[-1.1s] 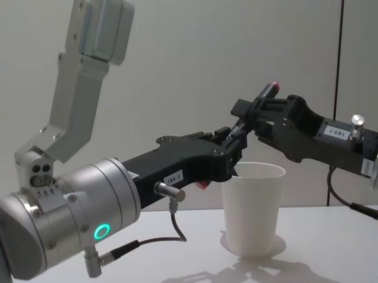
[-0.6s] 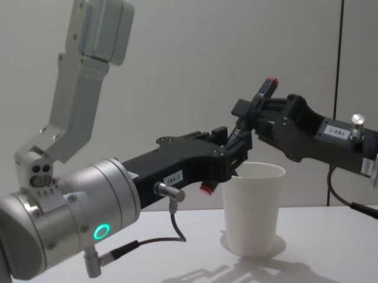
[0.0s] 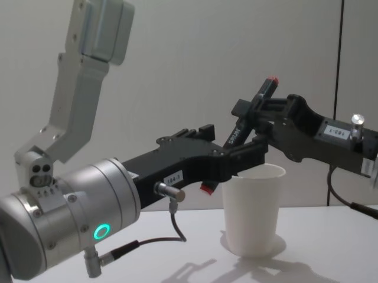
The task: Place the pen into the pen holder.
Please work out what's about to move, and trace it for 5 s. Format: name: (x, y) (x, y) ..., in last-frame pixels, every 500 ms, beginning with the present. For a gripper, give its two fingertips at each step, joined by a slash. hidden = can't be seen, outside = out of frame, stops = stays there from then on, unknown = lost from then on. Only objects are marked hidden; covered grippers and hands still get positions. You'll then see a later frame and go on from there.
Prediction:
black marker with red ends: (239, 134) (258, 117) (302, 84) (312, 79) (304, 85) (288, 104) (272, 131) (258, 168) (251, 193) (253, 199) (253, 199)
left gripper: (210, 129)/(264, 139) (207, 129)/(266, 139) (207, 129)/(266, 139) (207, 129)/(266, 139) (207, 129)/(266, 139) (207, 129)/(266, 139) (207, 129)/(266, 139) (207, 129)/(266, 139) (207, 129)/(266, 139) (207, 129)/(266, 139) (198, 128)/(257, 140)
right gripper: (235, 110)/(243, 104) (253, 93)/(261, 87) (298, 61)/(307, 55) (304, 58)/(313, 54) (294, 67)/(304, 63) (275, 89)/(285, 87) (259, 114)/(271, 111) (244, 119)/(261, 111) (231, 124)/(257, 110) (235, 117)/(271, 100) (255, 106)/(295, 93)

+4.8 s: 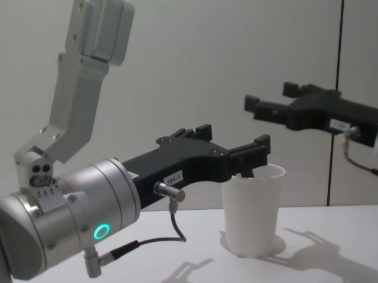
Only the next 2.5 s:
left gripper: (207, 129)/(266, 139) (185, 128)/(242, 141) (162, 128)/(218, 143) (135, 122)/(191, 139) stops
right gripper: (249, 103)/(287, 89) (265, 110)/(307, 98) (282, 116)/(327, 107) (305, 138)/(355, 129) (325, 154)/(377, 146) (326, 155)/(377, 147)

